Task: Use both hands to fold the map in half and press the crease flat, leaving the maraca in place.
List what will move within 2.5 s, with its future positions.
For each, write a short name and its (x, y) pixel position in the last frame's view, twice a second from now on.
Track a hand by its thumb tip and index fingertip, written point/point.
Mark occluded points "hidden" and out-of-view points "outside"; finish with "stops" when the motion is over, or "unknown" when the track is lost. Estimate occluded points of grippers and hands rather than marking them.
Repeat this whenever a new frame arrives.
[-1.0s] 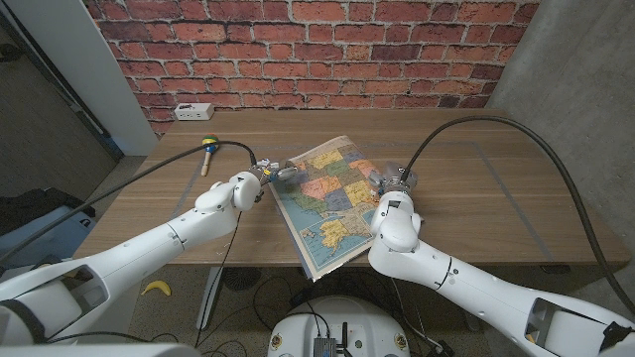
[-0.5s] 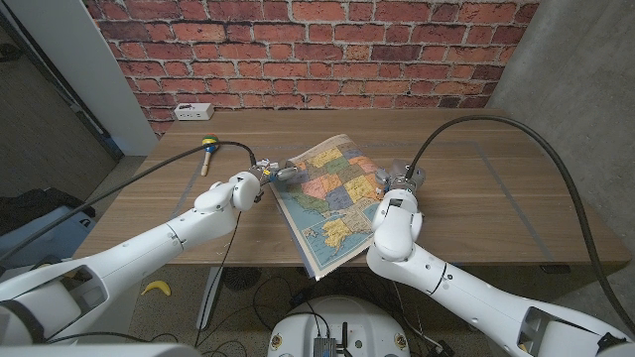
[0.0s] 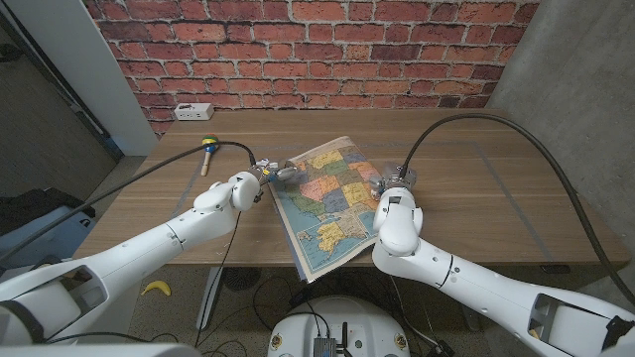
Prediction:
left robot hand: (297, 170)/(297, 169) (297, 171)/(298, 169) (297, 171)/(299, 157) (297, 156)/(293, 136) (295, 151)/(289, 129) (292, 148)/(286, 126)
right robot hand: (371, 178)/(378, 178) (363, 186)/(372, 179) (363, 185)/(372, 179) (363, 184)/(372, 178) (362, 175)/(370, 169) (360, 163)/(366, 157)

